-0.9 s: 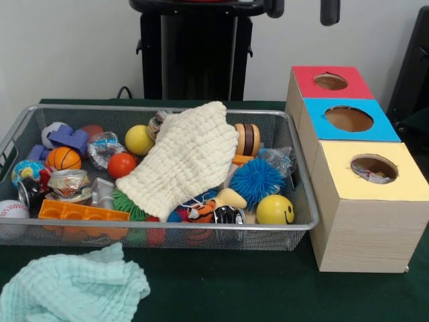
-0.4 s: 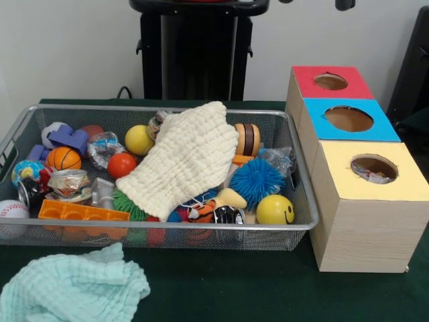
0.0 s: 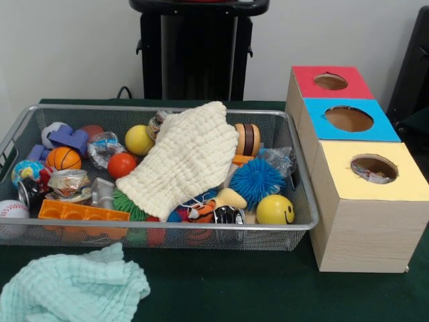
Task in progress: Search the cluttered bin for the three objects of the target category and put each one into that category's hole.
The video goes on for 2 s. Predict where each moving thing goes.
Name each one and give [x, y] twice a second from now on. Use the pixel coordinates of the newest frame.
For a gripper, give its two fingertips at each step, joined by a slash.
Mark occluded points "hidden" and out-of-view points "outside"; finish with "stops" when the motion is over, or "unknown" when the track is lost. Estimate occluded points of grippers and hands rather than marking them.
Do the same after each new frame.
gripper: outside [293, 2]/outside [249, 42]/[207, 36] [182, 91]/[144, 86] [176, 127]/[145, 123]

